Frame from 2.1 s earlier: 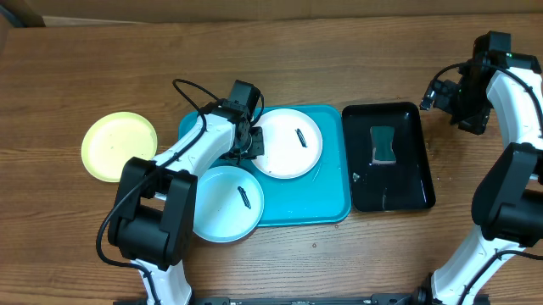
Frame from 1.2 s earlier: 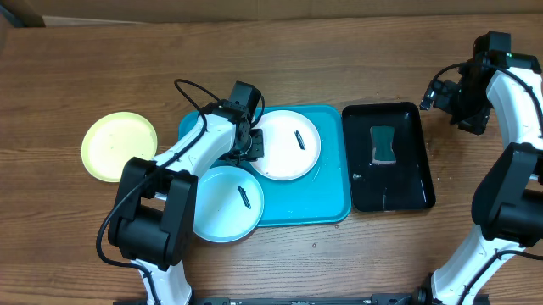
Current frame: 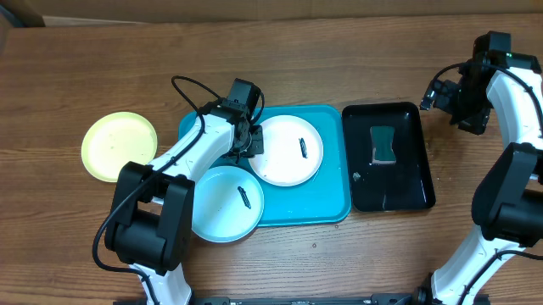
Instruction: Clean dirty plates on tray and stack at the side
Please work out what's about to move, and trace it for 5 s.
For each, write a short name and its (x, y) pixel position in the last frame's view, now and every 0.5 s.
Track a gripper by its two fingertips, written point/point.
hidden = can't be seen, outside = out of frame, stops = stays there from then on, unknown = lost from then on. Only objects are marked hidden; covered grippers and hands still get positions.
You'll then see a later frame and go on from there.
robot's right gripper: (422, 111)/(459, 128) (421, 104)/(457, 122) (388, 121)/(418, 132) (368, 149)/(401, 150) (374, 159)/(396, 159) (370, 149)/(399, 150) (370, 151)/(397, 152) (377, 145)/(387, 146) (373, 149)/(394, 149) (373, 149)/(393, 150) (379, 155)/(388, 155)

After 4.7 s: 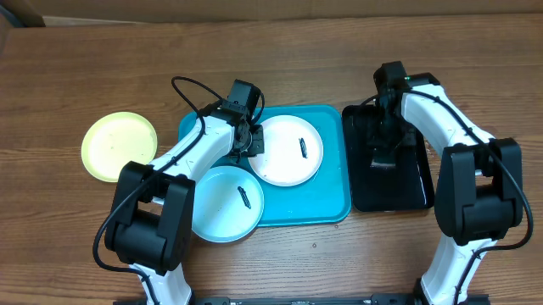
green sponge: (383, 148) (383, 149) (383, 150) (384, 150) (382, 148) (380, 146) (371, 136) (345, 121) (313, 131) (300, 141) (305, 141)
robot's right gripper: (374, 153)/(393, 154) (383, 156)/(385, 156) (383, 158)/(384, 158) (383, 155)/(384, 155) (381, 155)/(382, 155) (381, 151)/(381, 151) (382, 157)/(382, 157) (360, 126)/(360, 126) (299, 141)/(299, 141) (310, 144)/(310, 144) (315, 145)/(315, 145)

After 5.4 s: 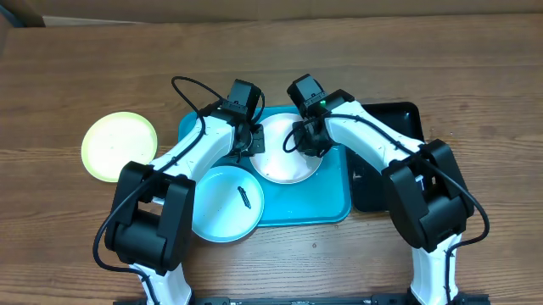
white plate: (287, 148) (283, 150) (284, 149) (284, 148) (284, 148) (284, 148) (284, 148) (284, 148) (285, 145) (285, 143) (286, 134)
green sponge: (311, 142) (301, 144) (303, 128) (366, 127) (383, 138) stops
robot's left gripper: (247, 149)/(247, 149) (245, 149)/(246, 149) (246, 149)/(246, 149) (245, 149)/(247, 149) (244, 149)/(247, 149) (243, 149)/(249, 149) (243, 149)/(249, 149) (243, 151)/(249, 150) (243, 150)/(248, 150) (245, 151)/(247, 151) (246, 131)/(246, 131)
robot's right gripper: (311, 149)/(311, 149) (298, 156)/(298, 156) (294, 143)/(294, 143) (373, 128)/(373, 128) (372, 144)/(399, 145) (399, 105)/(432, 114) (443, 100)/(480, 120) stops

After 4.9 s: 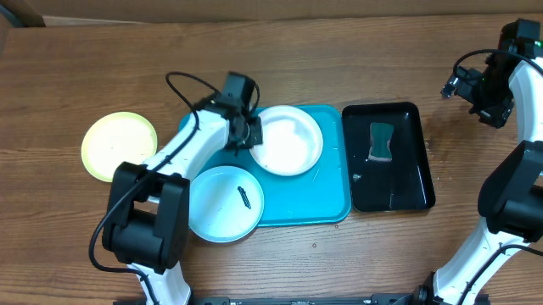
white plate: (286, 141) (287, 107) (341, 111) (395, 114) (404, 112) (401, 110) (300, 113) (199, 117) (118, 122) (119, 134) (120, 146)
robot's left gripper: (247, 140)/(247, 140) (251, 104)/(251, 104) (307, 109)/(307, 109) (363, 112)/(363, 112) (384, 98)/(384, 98) (378, 101)/(378, 101) (318, 99)/(318, 99) (168, 104)/(169, 104) (71, 150)/(71, 150) (71, 160)/(71, 160) (73, 167)/(90, 145)

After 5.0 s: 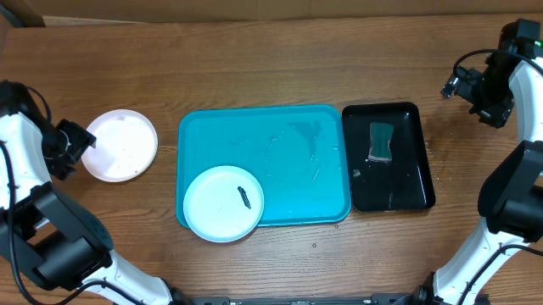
light blue plate: (224, 204) (224, 204) (224, 204) (224, 204) (226, 205) (232, 207) (241, 173) (262, 156) (270, 161) stops
robot's left gripper: (73, 167)/(90, 145) (121, 154)/(142, 137) (179, 203)/(204, 194) (184, 233)/(204, 222) (190, 236)/(202, 228) (198, 230)/(198, 229) (209, 191)/(209, 191) (232, 176)/(232, 176) (228, 186)/(243, 176) (213, 155)/(230, 149) (228, 167)/(238, 164)

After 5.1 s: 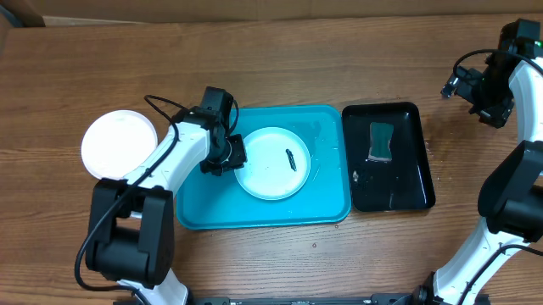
robot's right gripper: (444, 99)/(481, 120) (446, 92)/(482, 112) (409, 97)/(427, 115) (373, 136)/(404, 141) (378, 160)/(382, 160) (361, 152)/(398, 156) (363, 150)/(394, 153) (360, 145)/(396, 149) (368, 149)/(392, 152) (372, 154)/(386, 155) (378, 154)/(381, 154)

